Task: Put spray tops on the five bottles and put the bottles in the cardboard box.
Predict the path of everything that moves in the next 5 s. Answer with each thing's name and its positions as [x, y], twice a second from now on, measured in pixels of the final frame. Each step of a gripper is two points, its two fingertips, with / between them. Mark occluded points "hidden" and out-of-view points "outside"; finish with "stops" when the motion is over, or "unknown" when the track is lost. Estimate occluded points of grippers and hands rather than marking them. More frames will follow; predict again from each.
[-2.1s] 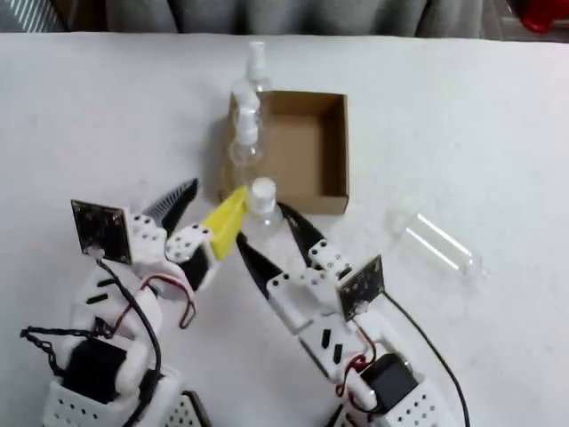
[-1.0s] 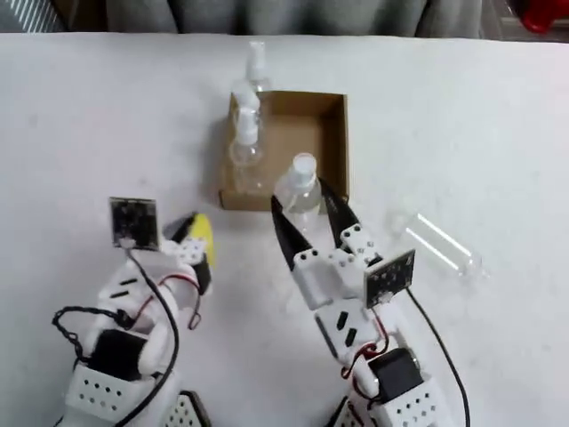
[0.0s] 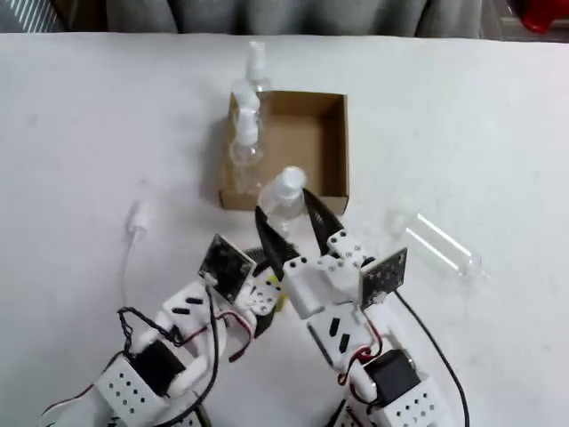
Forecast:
clear bottle with spray top: [284, 202] [289, 202] [301, 191] [316, 173] [312, 142] [326, 103] [323, 90] [322, 89] [326, 92] [328, 96] [328, 99]
left gripper: [281, 248]/[293, 263] [271, 237]/[278, 249] [221, 234]/[227, 241] [143, 235]/[152, 238] [125, 236]/[135, 239] stops
right gripper: [257, 206]/[303, 188] [263, 204]/[315, 193] [274, 190]/[328, 184] [289, 169]/[341, 165] [285, 138]/[333, 134] [303, 98]/[347, 97] [303, 84]/[345, 85] [303, 83]/[343, 85] [308, 87]/[347, 89] [310, 90]/[349, 93] [310, 91]/[349, 95]

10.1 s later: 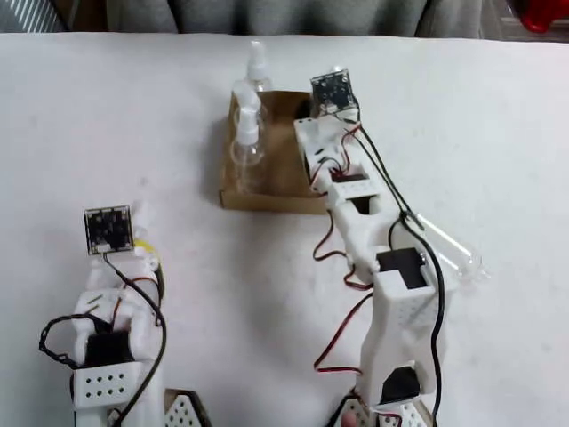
right gripper: [306, 100]/[353, 94] [302, 101]/[360, 92] [297, 97]/[363, 85] [297, 88]/[367, 76] [306, 95]/[382, 81] [361, 143]/[433, 133] [422, 208]/[479, 201] [435, 242]/[477, 227] [431, 243]/[461, 219] [430, 256]/[449, 222] [428, 268]/[436, 225]

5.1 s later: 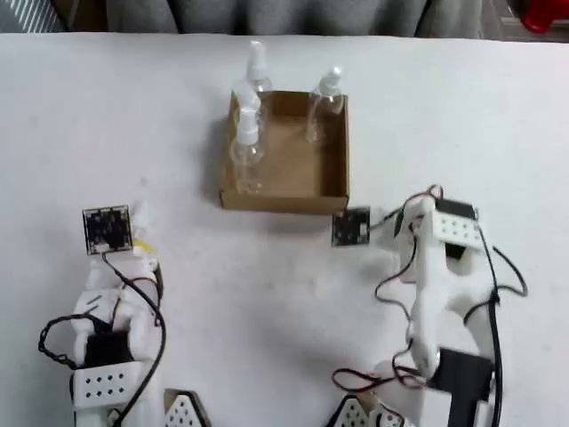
right gripper: [428, 270]/[434, 226] [430, 272]/[447, 230] [452, 260]/[476, 248] [476, 241]/[501, 270] [455, 235]/[462, 278] [449, 234]/[455, 276] [442, 233]/[448, 274] [441, 232]/[447, 271] [441, 233]/[452, 267] [440, 239]/[463, 260] [447, 254]/[480, 260]

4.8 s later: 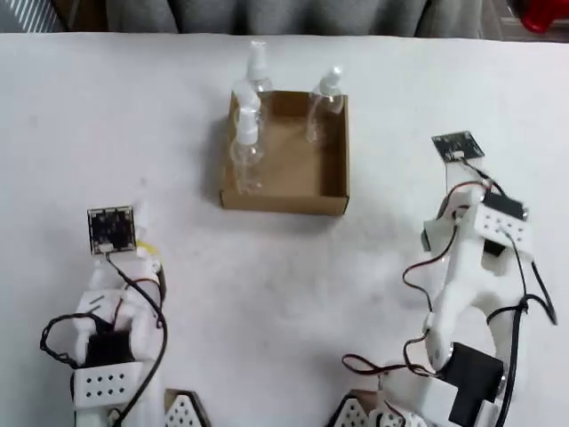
left gripper: [125, 238]/[134, 240] [125, 238]/[134, 240] [126, 238]/[135, 241] [126, 238]/[136, 242] [126, 238]/[136, 242] [126, 238]/[136, 242] [126, 238]/[136, 242] [126, 238]/[136, 242] [126, 238]/[136, 242] [124, 238]/[134, 241] [107, 233]/[117, 236]
right gripper: [437, 249]/[471, 254] [462, 262]/[494, 269] [467, 266]/[500, 276] [479, 270]/[511, 284] [480, 284]/[511, 299] [472, 284]/[503, 297] [469, 281]/[500, 293] [468, 282]/[499, 293] [468, 285]/[498, 297] [459, 282]/[491, 295] [437, 276]/[470, 288]

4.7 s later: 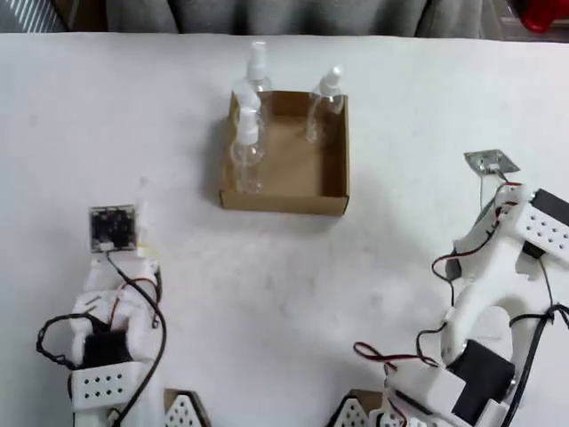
clear bottle without top: hidden [437, 276] [437, 276] [437, 276] [437, 276] [437, 276] [437, 276] [437, 276] [437, 276] [450, 259] [451, 257]
white spray top with tube: [134, 242] [134, 242] [134, 242] [134, 242] [134, 242] [134, 242] [134, 242] [132, 243] [123, 238] [109, 235] hidden
left gripper: [124, 238]/[133, 241] [96, 230]/[106, 232] [76, 212]/[90, 214] [96, 196]/[117, 201] [108, 185]/[147, 189] [112, 194]/[152, 202] [117, 206]/[158, 216] [123, 220]/[154, 228] [122, 220]/[138, 225] [109, 218]/[126, 223] [107, 242]/[124, 247]
right gripper: [456, 281]/[488, 294] [425, 273]/[458, 285] [419, 270]/[452, 281] [418, 270]/[451, 281] [418, 270]/[451, 281] [418, 270]/[451, 281] [418, 270]/[451, 281] [418, 270]/[451, 281] [418, 270]/[451, 281] [433, 253]/[468, 265] [434, 253]/[471, 262]

